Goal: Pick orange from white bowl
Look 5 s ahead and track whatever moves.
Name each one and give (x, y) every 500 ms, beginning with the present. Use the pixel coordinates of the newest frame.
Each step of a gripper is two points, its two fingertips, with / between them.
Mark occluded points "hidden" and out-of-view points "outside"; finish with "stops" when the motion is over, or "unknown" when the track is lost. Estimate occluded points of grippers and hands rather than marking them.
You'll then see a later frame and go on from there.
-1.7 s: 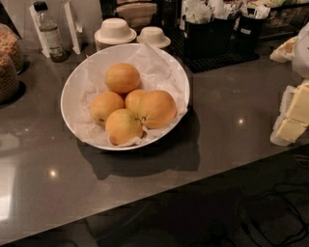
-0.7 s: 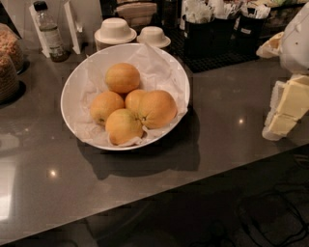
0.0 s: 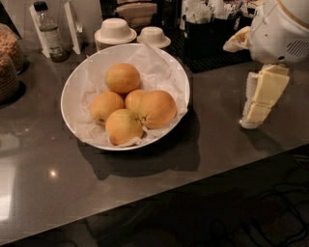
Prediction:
robot gripper: (225, 48)/(246, 125) (200, 41)/(230, 118) (179, 39)/(213, 112) (158, 39)/(195, 106) (138, 39)/(177, 101) (136, 39)/(175, 101) (134, 42)/(171, 103) (134, 46)/(169, 103) (134, 49)/(167, 103) (134, 53)/(165, 104) (137, 59)/(164, 106)

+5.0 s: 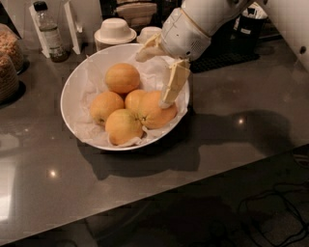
robot gripper: (137, 59)/(164, 106) (139, 63)/(165, 111) (140, 67)/(165, 115) (143, 73)/(165, 120) (145, 80)/(164, 122) (146, 86)/(164, 123) (148, 91)/(164, 123) (150, 93)/(164, 123) (150, 93)/(165, 122) (148, 91)/(167, 121) (146, 86)/(166, 117)

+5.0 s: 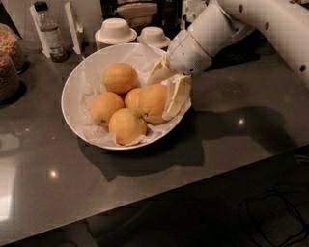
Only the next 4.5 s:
large orange: (158, 104) (158, 102) (158, 100) (162, 98) (172, 96) (173, 98) (173, 100) (174, 102) (174, 104) (181, 101)
robot gripper: (146, 86)/(166, 117) (146, 84)/(166, 117) (146, 80)/(166, 116) (150, 76)/(170, 116) (161, 73)/(179, 120) (161, 74)/(180, 122) (161, 76)/(180, 124) (161, 77)/(180, 126) (161, 79)/(180, 128) (168, 75)/(188, 127)

